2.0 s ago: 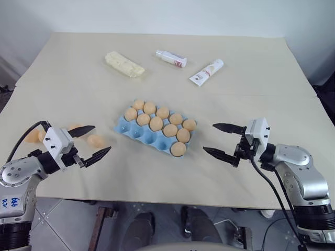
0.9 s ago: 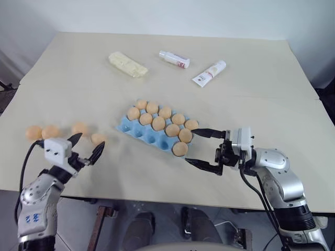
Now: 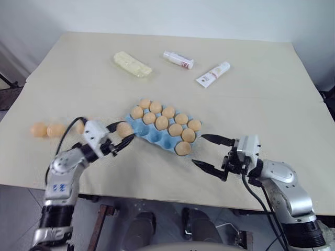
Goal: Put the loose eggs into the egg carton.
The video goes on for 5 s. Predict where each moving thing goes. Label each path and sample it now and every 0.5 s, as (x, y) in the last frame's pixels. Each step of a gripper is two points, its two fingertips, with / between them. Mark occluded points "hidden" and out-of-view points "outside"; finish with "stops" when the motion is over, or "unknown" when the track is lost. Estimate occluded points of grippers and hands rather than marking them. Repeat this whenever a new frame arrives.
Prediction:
brown egg: (125, 130) (163, 136) (162, 141) (166, 142) (166, 142) (164, 142) (166, 142) (164, 142) (163, 142) (166, 143) (167, 142)
brown egg: (84, 127) (81, 129) (77, 130) (82, 128) (83, 128) (83, 128) (111, 122) (149, 130) (149, 135) (153, 135) (154, 134)
brown egg: (56, 131) (52, 132) (48, 134) (54, 132) (53, 132) (50, 133) (53, 132) (51, 133) (48, 134) (52, 133) (54, 131)
brown egg: (39, 130) (36, 132) (32, 135) (37, 131) (37, 131) (34, 133) (37, 132) (34, 133) (32, 135) (35, 132) (37, 131)
left gripper: (126, 121)/(135, 134) (167, 128)/(173, 143) (129, 124)/(141, 144) (64, 148)/(88, 156) (58, 144)/(81, 148) (73, 129)/(89, 132) (115, 111)/(125, 119) (149, 118)/(157, 131) (111, 119)/(128, 136) (50, 143)/(76, 150) (37, 135)/(65, 134)
right gripper: (200, 135)/(192, 159) (219, 141)/(206, 162) (210, 135)/(199, 159) (198, 133)/(190, 160) (196, 134)/(189, 161) (197, 135)/(189, 161) (200, 133)/(192, 157) (214, 132)/(202, 154) (209, 132)/(198, 156) (195, 137)/(190, 165) (192, 136)/(188, 165)

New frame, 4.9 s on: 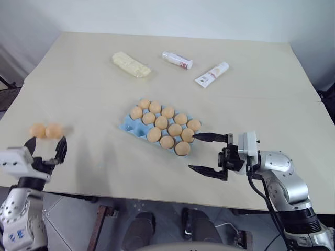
brown egg: (54, 131) (54, 131) (53, 131) (64, 128) (114, 125) (135, 130) (136, 131) (139, 130) stops
brown egg: (38, 131) (37, 132) (36, 132) (37, 132) (33, 134) (32, 135) (31, 136) (36, 132) (36, 132) (35, 132) (37, 128)
left gripper: (36, 136)/(64, 136) (41, 128)/(68, 126) (46, 119)/(71, 116) (64, 117)/(78, 116) (121, 114)/(127, 119) (137, 110)/(148, 125) (87, 114)/(107, 130) (25, 149)/(48, 152) (1, 139)/(29, 132) (15, 127)/(41, 121) (26, 125)/(46, 120)
right gripper: (192, 136)/(188, 166) (193, 135)/(187, 163) (194, 133)/(187, 161) (194, 133)/(187, 160) (198, 131)/(189, 157) (201, 132)/(191, 157) (199, 132)/(190, 159) (193, 134)/(188, 162) (190, 134)/(186, 163) stops

